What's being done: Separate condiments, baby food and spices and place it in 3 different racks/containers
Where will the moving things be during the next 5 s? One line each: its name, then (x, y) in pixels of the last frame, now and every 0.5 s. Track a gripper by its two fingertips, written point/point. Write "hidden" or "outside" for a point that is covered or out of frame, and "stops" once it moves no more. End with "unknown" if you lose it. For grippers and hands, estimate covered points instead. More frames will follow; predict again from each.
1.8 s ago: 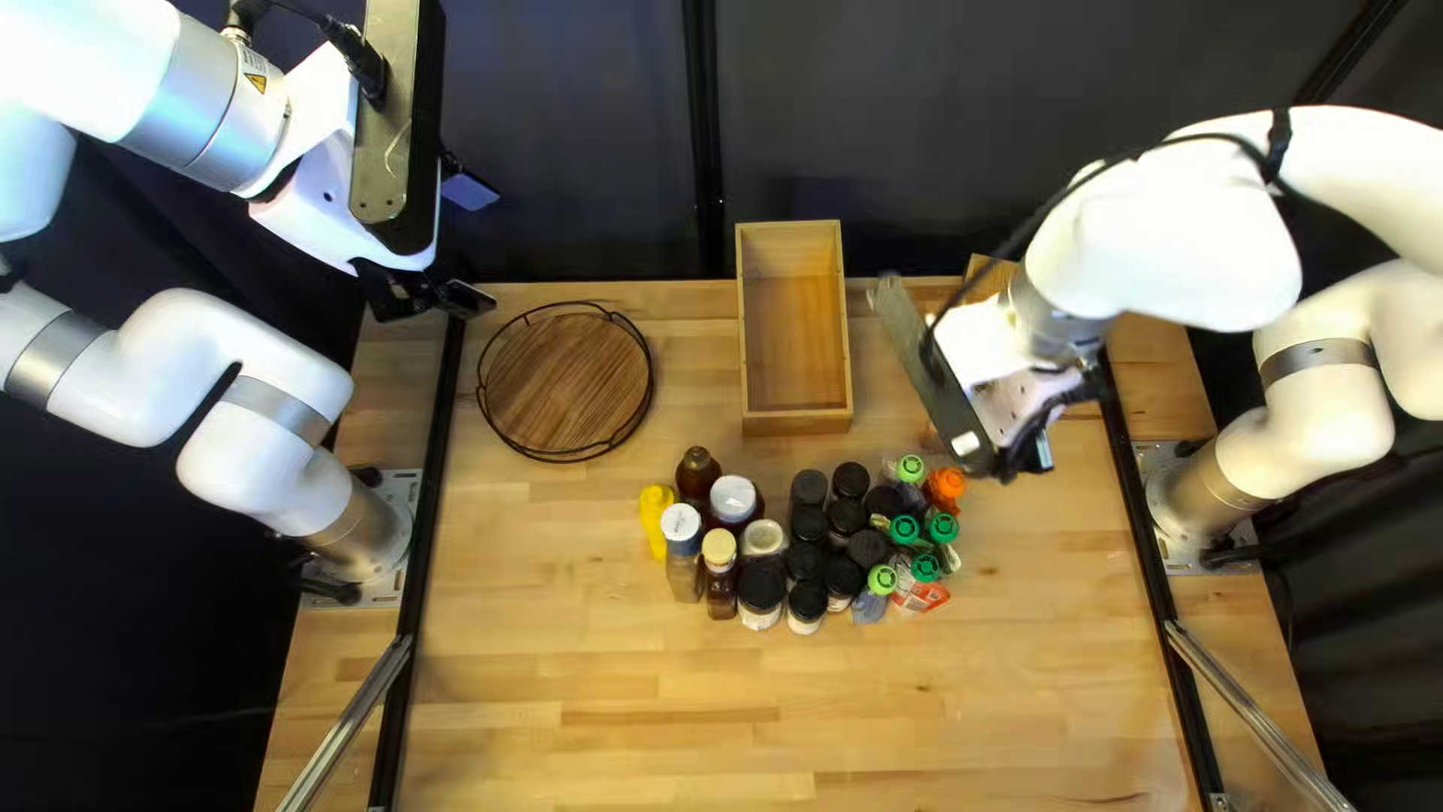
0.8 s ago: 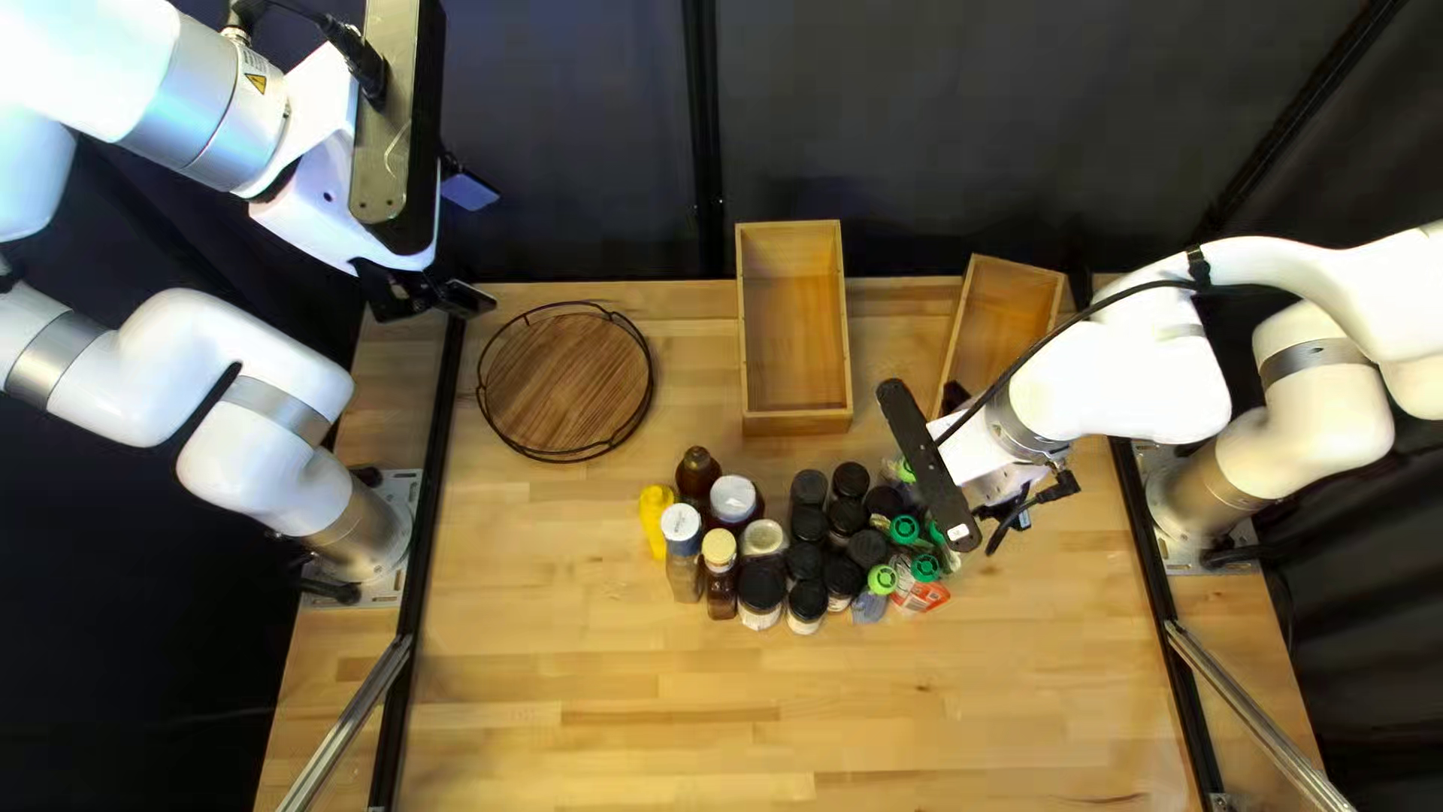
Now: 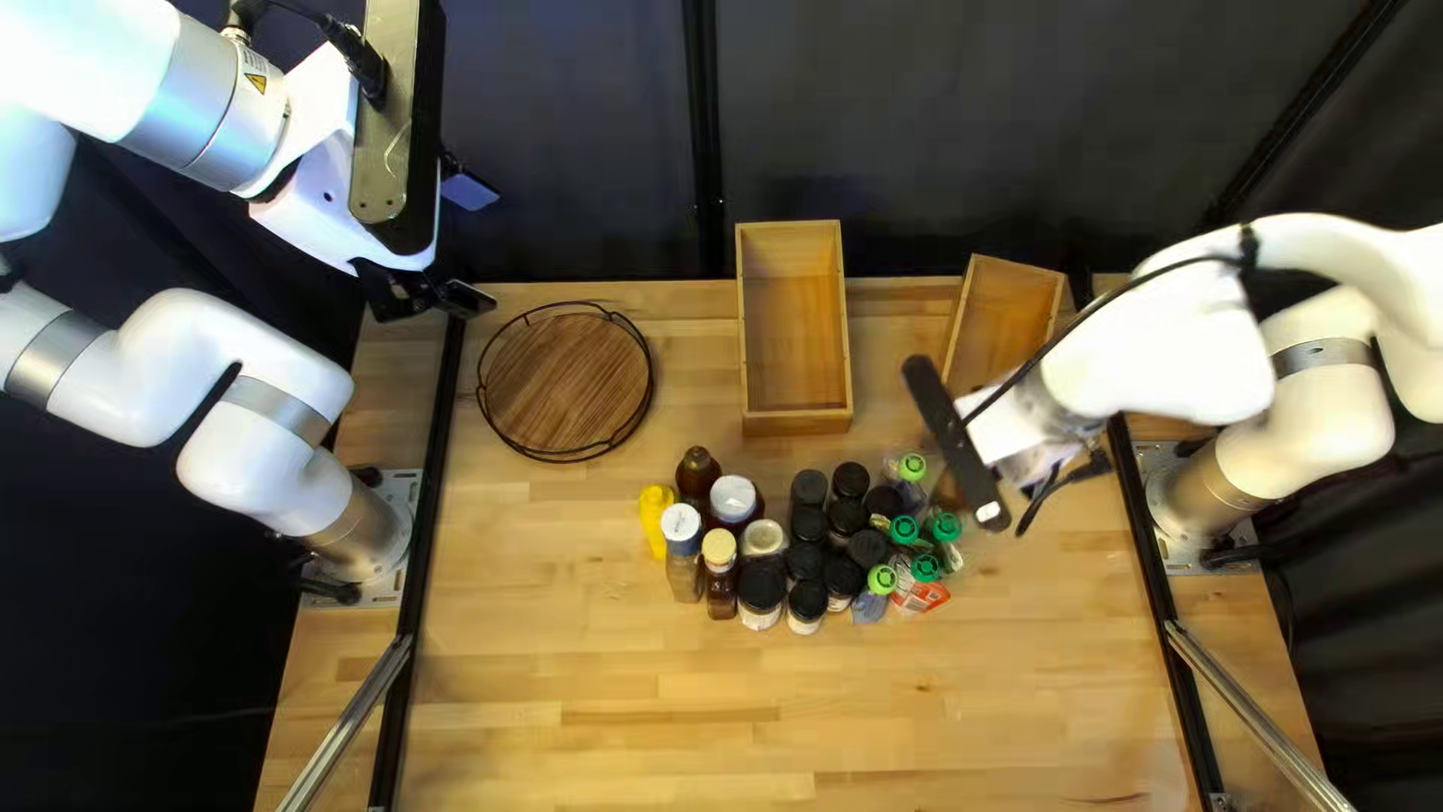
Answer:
orange-capped baby food pouch: (954, 483) (995, 391) (1004, 313) (998, 290) (993, 291) (988, 293) hidden (988, 293) stops
lime-capped purple baby food pouch: (906, 483) (906, 483) (906, 483) (906, 483) (906, 483) (906, 483) (906, 483) (906, 483) (910, 477) (920, 462) (930, 447)
right gripper: (974, 474)/(963, 451) (1012, 379)/(1001, 359) (1014, 300)/(1006, 279) (1004, 278)/(999, 256) (1002, 302)/(995, 258) (1003, 332)/(993, 261) (967, 412)/(951, 336) (936, 474)/(915, 409) (928, 486)/(909, 434) (938, 462)/(923, 424) (948, 437)/(936, 414)

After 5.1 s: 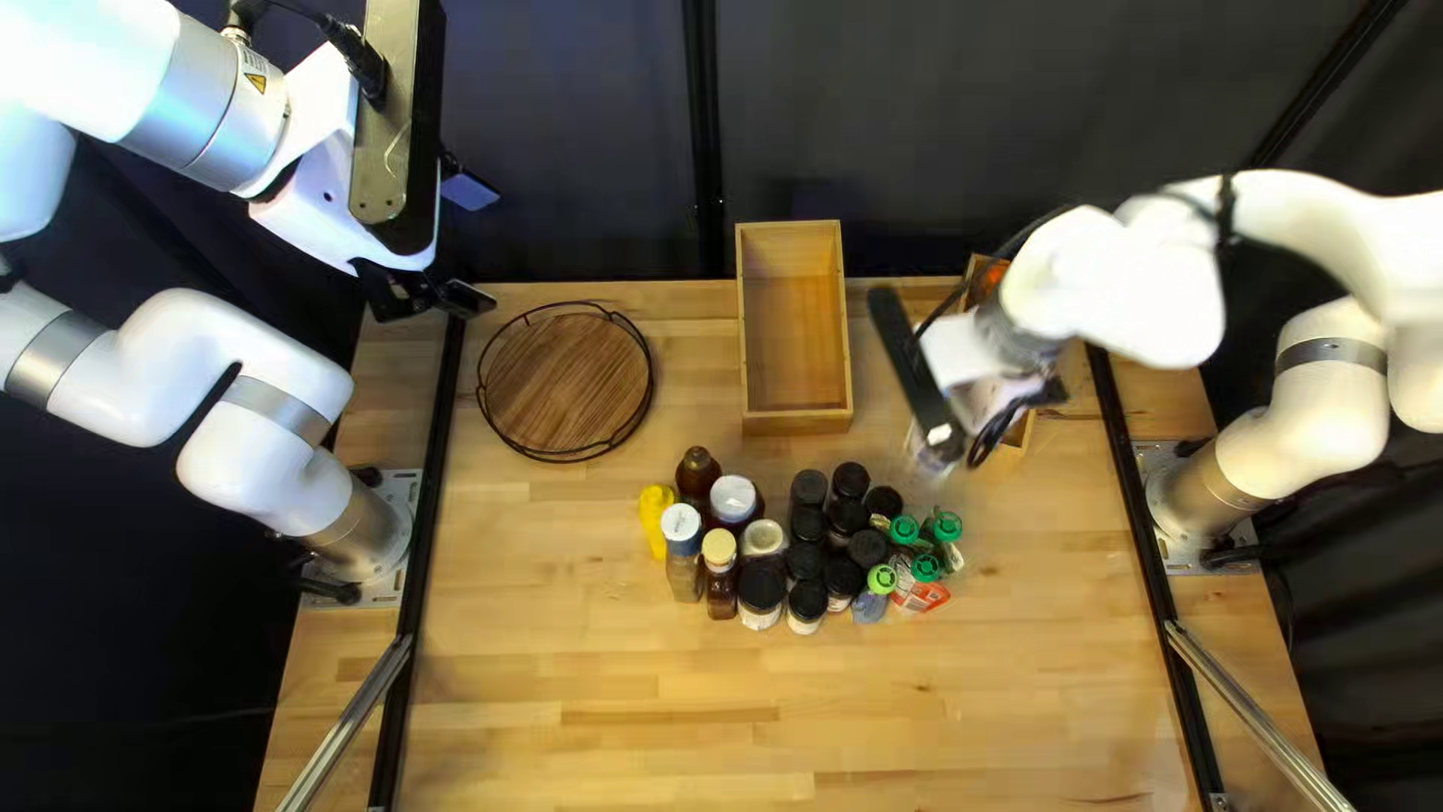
lime-capped purple baby food pouch: (931, 444) (971, 396) (1012, 348) (1006, 325) (1001, 320) (1001, 319) (1001, 318) (1001, 318) (1001, 318) (1001, 318) hidden
green-capped green baby food pouch: (942, 541) (942, 541) (942, 541) (942, 541) (942, 541) (942, 541) (942, 541) (942, 541) (949, 540) (974, 495) (1012, 410)
right gripper: (949, 433)/(938, 413) (985, 384)/(982, 363) (1022, 334)/(1027, 314) (1016, 308)/(1024, 287) (1010, 314)/(1023, 273) (997, 369)/(1010, 299) (981, 480)/(973, 401) (960, 548)/(941, 484) (960, 542)/(947, 506) (992, 481)/(986, 461) (1028, 393)/(1025, 370)

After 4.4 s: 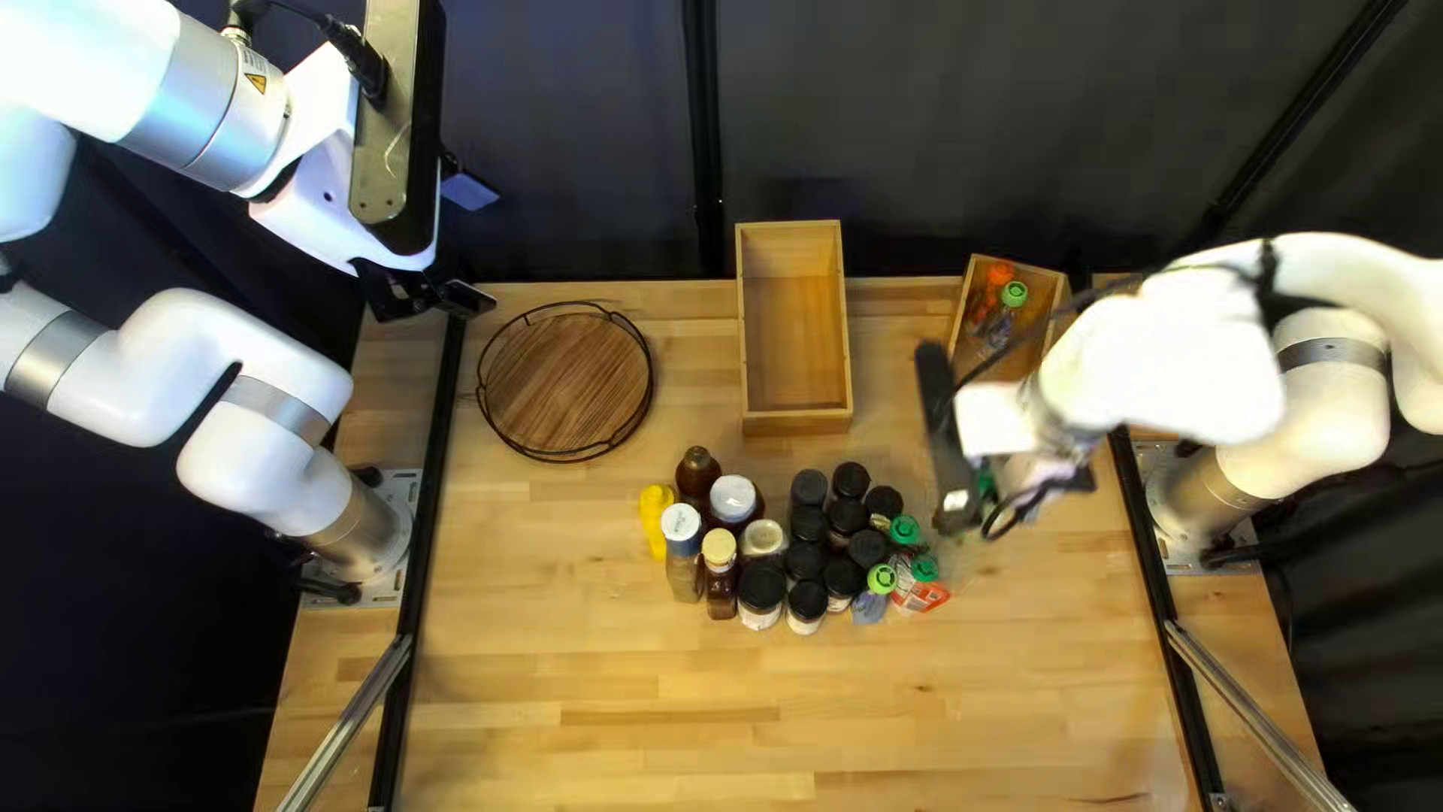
green-capped green baby food pouch: (970, 505) (1007, 421) (1002, 359) (1008, 356) (1018, 355) (1025, 339) (1033, 323) (1034, 325) hidden hidden hidden
right gripper: (988, 492)/(981, 471) (1023, 403)/(1020, 381) (1013, 339)/(1016, 316) (1016, 336)/(1020, 314) (1026, 337)/(1031, 316) (1035, 325)/(1042, 304) (1044, 314)/(1053, 291) (1023, 368)/(1029, 312) (984, 447)/(981, 368) (922, 538)/(913, 470) (900, 541)/(900, 508)

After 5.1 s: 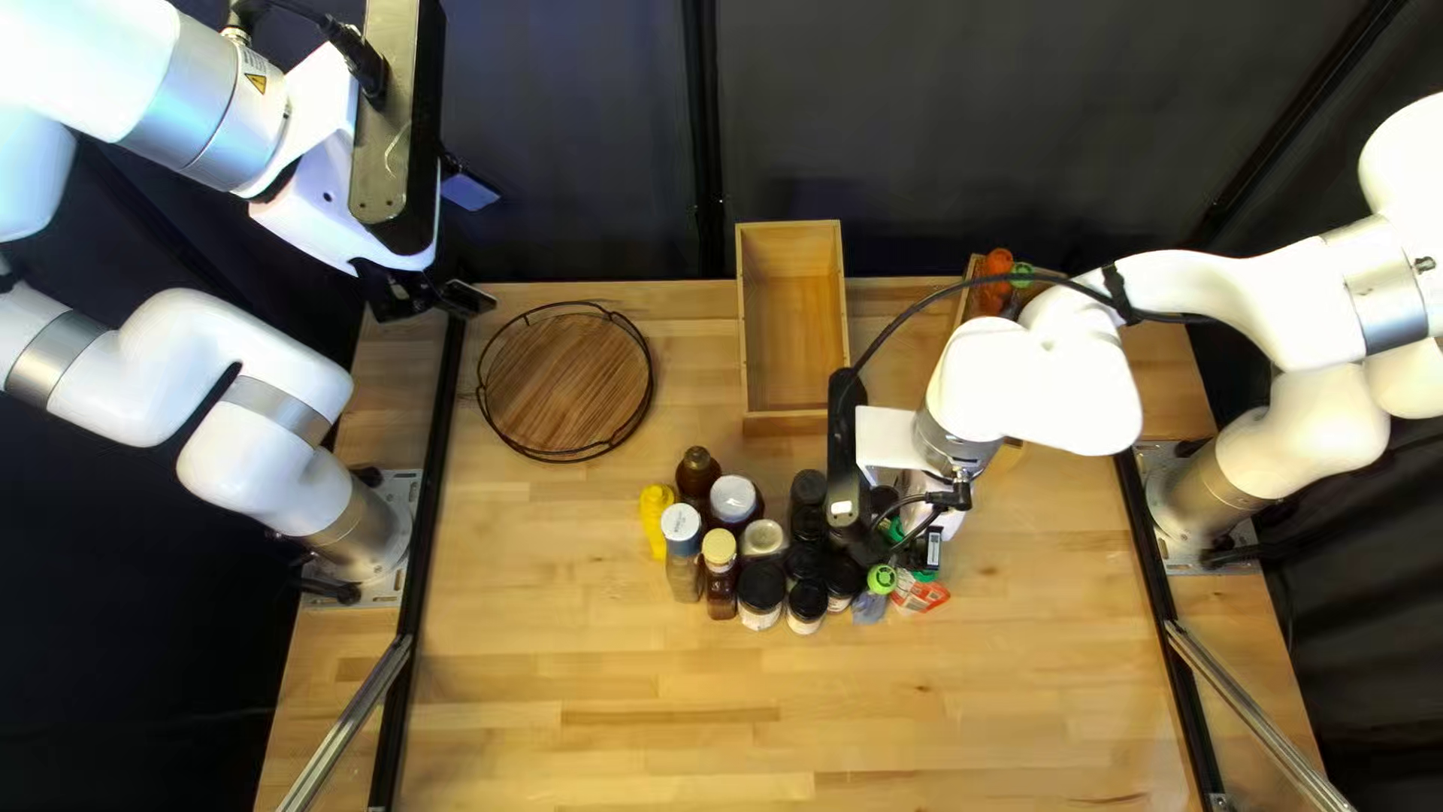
green-capped yellow baby food pouch: (897, 546) (911, 511) (925, 477) (978, 377) (997, 343) (996, 328) stops
black-lidded red spice jar: (879, 512) (880, 499) (881, 487) (880, 461) stops
right gripper: (895, 541)/(897, 517) (915, 503)/(917, 479) (935, 464)/(937, 441) (985, 370)/(991, 348) (1006, 329)/(1015, 308) (1003, 311)/(1012, 290) (992, 350)/(997, 316) (979, 422)/(976, 365) (965, 494)/(956, 415) (927, 581)/(918, 509) (918, 589)/(916, 546)

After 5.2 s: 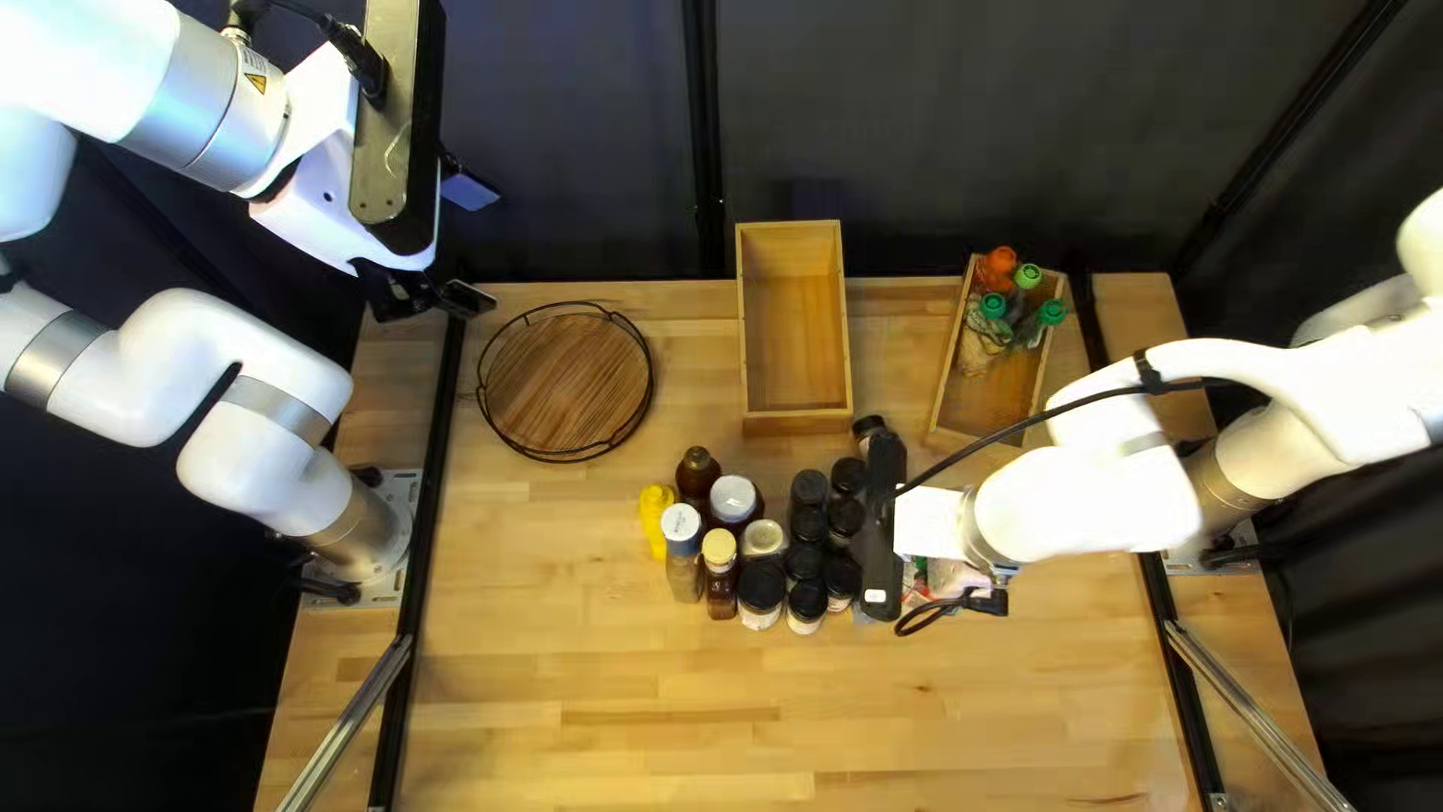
green-capped red baby food pouch: (918, 584) (975, 485) (1012, 408) (1004, 388) (992, 392) stops
lime-capped blue baby food pouch: (873, 595) (873, 595) (873, 595) (873, 595) (873, 595) (873, 595) (873, 595) hidden hidden hidden (1016, 435)
right gripper: (922, 580)/(922, 557) (984, 471)/(981, 449) (1020, 390)/(1016, 368) (1014, 373)/(1010, 350) (1004, 386)/(999, 359) (1002, 454)/(990, 377) (939, 597)/(921, 523) (901, 610)/(886, 550) (910, 599)/(901, 567) (971, 517)/(965, 494) (1043, 418)/(1038, 396)

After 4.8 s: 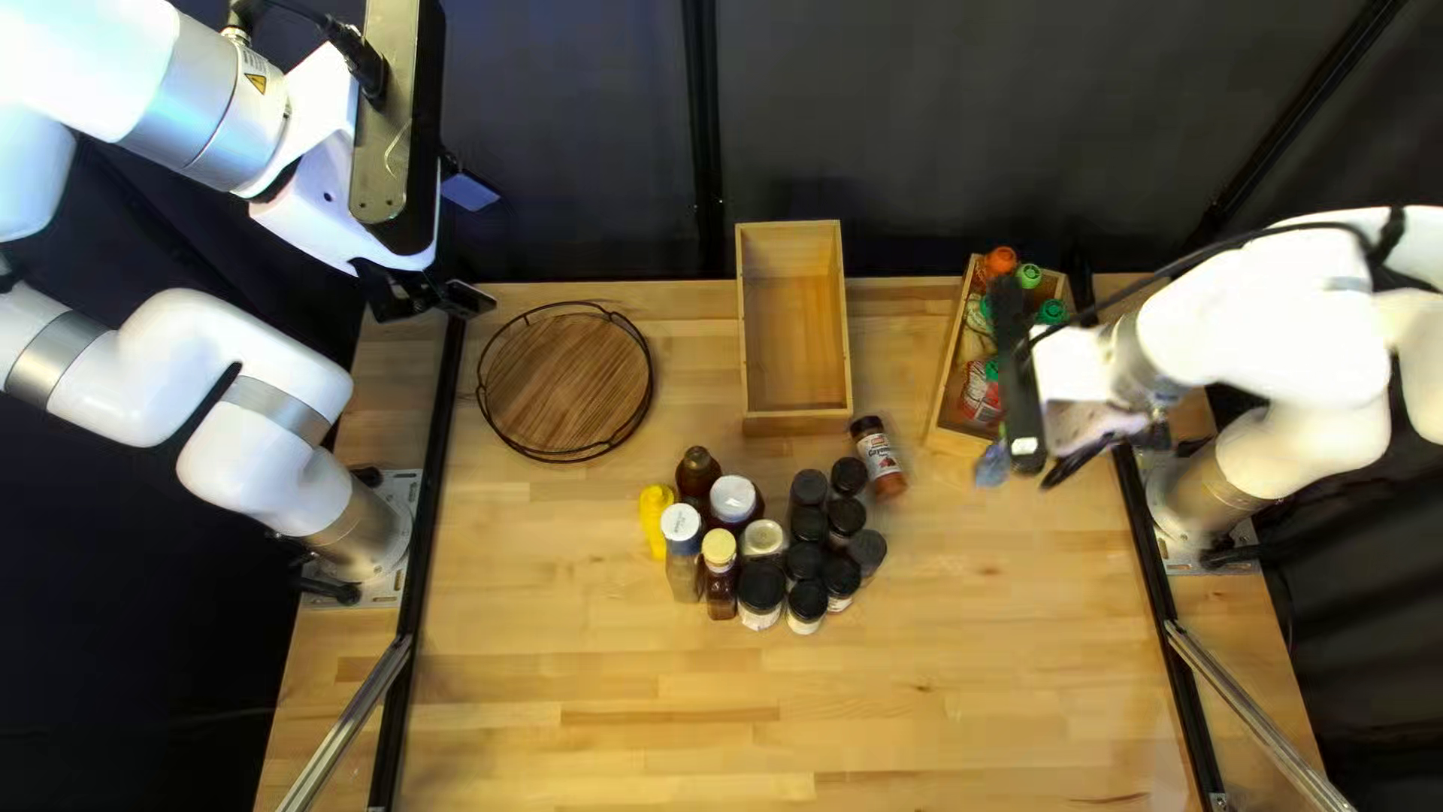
lime-capped blue baby food pouch: (1001, 453) (1049, 395) (1026, 354) hidden hidden hidden (1021, 359) stops
black-lidded spice jar: (863, 559) (863, 559) (863, 559) (863, 559) (863, 559) hidden hidden hidden (863, 559) (865, 559) (911, 553)
right gripper: (1028, 438)/(1024, 415) (1074, 377)/(1069, 354) (1051, 341)/(1046, 318) (1038, 379)/(1028, 334) (1024, 418)/(1010, 350) (979, 494)/(966, 419) (913, 595)/(905, 525) (891, 600)/(888, 530) (868, 581)/(867, 524) (870, 566)/(870, 530) (920, 559)/(918, 523)

